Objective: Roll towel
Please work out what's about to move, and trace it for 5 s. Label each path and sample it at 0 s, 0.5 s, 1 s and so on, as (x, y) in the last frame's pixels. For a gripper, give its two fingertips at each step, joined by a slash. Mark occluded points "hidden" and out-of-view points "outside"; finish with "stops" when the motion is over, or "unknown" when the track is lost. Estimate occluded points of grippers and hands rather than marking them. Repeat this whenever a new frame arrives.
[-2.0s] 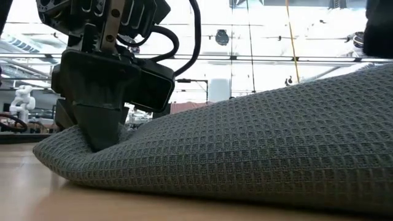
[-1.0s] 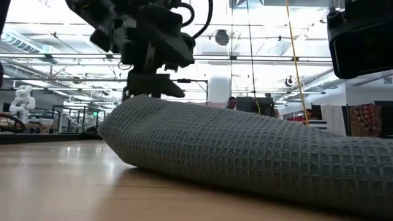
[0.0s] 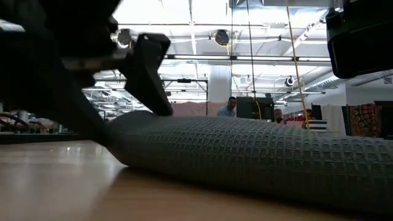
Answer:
gray waffle towel: (258, 160) (259, 159) (261, 158) (264, 163) (270, 157) (266, 151) (261, 150) (247, 144) (243, 146) (246, 158) (243, 161)
robot's left gripper: (166, 110)/(104, 132) (180, 114)/(143, 137) (170, 100)/(112, 128) (185, 116)/(144, 143) (171, 141)/(152, 145) (138, 150)/(136, 149) (141, 138)/(140, 136) (111, 125)/(111, 123) (116, 88)/(116, 84) (141, 163)/(146, 150) (121, 110)/(112, 88)
robot's right gripper: outside outside outside outside outside outside (340, 120)/(323, 155) outside/(389, 182) outside outside outside

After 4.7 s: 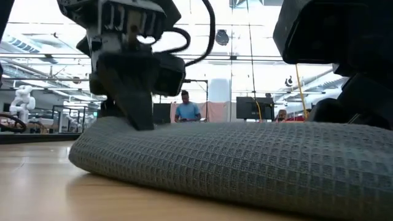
gray waffle towel: (249, 164) (239, 158) (230, 153) (227, 154) (233, 157) (236, 148) (235, 145) (233, 144) (235, 143) (236, 148) (207, 128)
robot's left gripper: (140, 155)/(145, 135) (130, 40)/(102, 11) (142, 78)/(77, 61) (138, 114)/(70, 121) (131, 161)/(73, 177) (115, 171)/(110, 171) (118, 170)/(108, 167) (106, 165)/(96, 158) (118, 162)/(110, 155) (115, 161)/(107, 154) (81, 148)/(70, 135)
robot's right gripper: outside outside (384, 177)/(383, 177) (388, 176)/(388, 176) (383, 174)/(380, 175) (376, 9)/(333, 74) outside/(322, 109) outside/(328, 132) (390, 81)/(314, 102) (340, 150)/(303, 147) (335, 148)/(331, 151)

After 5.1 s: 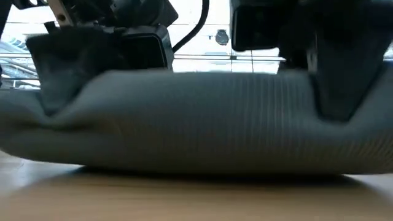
gray waffle towel: (200, 122) (196, 115) (191, 124) (187, 131) (187, 127) (187, 124) (188, 123) (190, 129) (192, 135) (197, 137) (203, 136)
robot's left gripper: (60, 138)/(48, 121) (47, 135)/(37, 115) (22, 106)/outside (106, 13)/outside (79, 49)/outside (83, 68)/outside (86, 121)/outside (78, 135)/(44, 128) (49, 144)/(36, 138) (57, 143)/(52, 136) (104, 132)/(105, 123)
robot's right gripper: (344, 130)/(338, 136) (335, 90)/(330, 100) (328, 101)/(322, 109) (329, 140)/(326, 148) (292, 121)/(290, 129) (288, 120)/(287, 128) (287, 120)/(285, 128) (285, 117)/(283, 130) (299, 51)/(284, 83) outside/(293, 39) (347, 114)/(291, 124)

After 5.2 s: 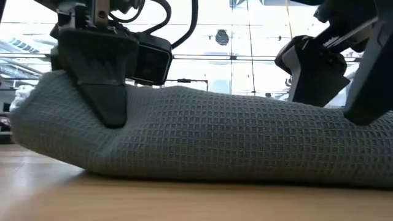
gray waffle towel: (206, 135) (203, 138) (206, 136) (188, 137) (179, 138) (184, 134) (190, 133) (201, 131) (209, 130) (213, 136) (211, 135)
robot's left gripper: (114, 132)/(115, 124) (108, 140)/(109, 132) (114, 136)/(117, 117) (104, 51)/outside (124, 43)/outside (145, 104)/(124, 92) (137, 149)/(123, 148) (147, 127)/(144, 122) (153, 126)/(151, 120) (150, 133)/(144, 127) (144, 133)/(137, 126)
robot's right gripper: (342, 117)/(290, 125) (317, 142)/(282, 143) (314, 167)/(290, 164) (300, 166)/(294, 167) (289, 150)/(286, 156) (270, 120)/(269, 129) (271, 115)/(269, 131) (291, 51)/(281, 80) (256, 83)/(256, 84) (258, 141)/(258, 141) (217, 63)/(217, 63)

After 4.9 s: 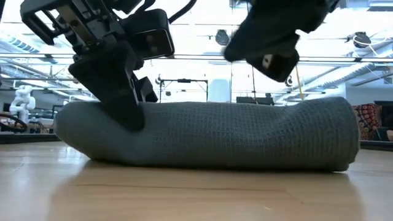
gray waffle towel: (211, 134) (213, 136) (214, 136) (204, 140) (204, 146) (203, 149) (193, 145) stops
robot's left gripper: (145, 133)/(138, 127) (145, 123)/(140, 115) (174, 47)/(172, 35) (179, 116)/(176, 108) (184, 108)/(182, 99) (148, 148)/(141, 145) outside (126, 25)/(126, 25) (116, 74)/(115, 74) (109, 86)/(109, 86) (103, 59)/(103, 59)
robot's right gripper: (235, 62)/(235, 62) (216, 135)/(216, 135) (211, 131)/(211, 131) (209, 75)/(209, 75) (247, 109)/(247, 109) (250, 133)/(250, 133) (229, 22)/(229, 22) (258, 43)/(258, 43) (279, 93)/(279, 93) (288, 95)/(288, 95) (293, 89)/(293, 89)

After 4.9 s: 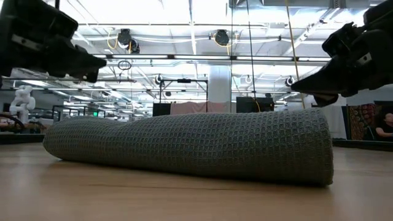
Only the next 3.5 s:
robot's left gripper: (105, 65)/(105, 65) (95, 61)/(95, 61) (97, 60)/(97, 59) (101, 63)/(101, 63) (107, 65)/(107, 65) (102, 64)/(101, 64) (98, 59)/(98, 59) (97, 58)/(97, 58)
robot's right gripper: (290, 87)/(290, 87) (300, 64)/(300, 64) (308, 53)/(308, 53) (314, 43)/(314, 43) (313, 52)/(313, 52) (313, 52)/(313, 52) (316, 50)/(316, 50) (316, 54)/(316, 54)

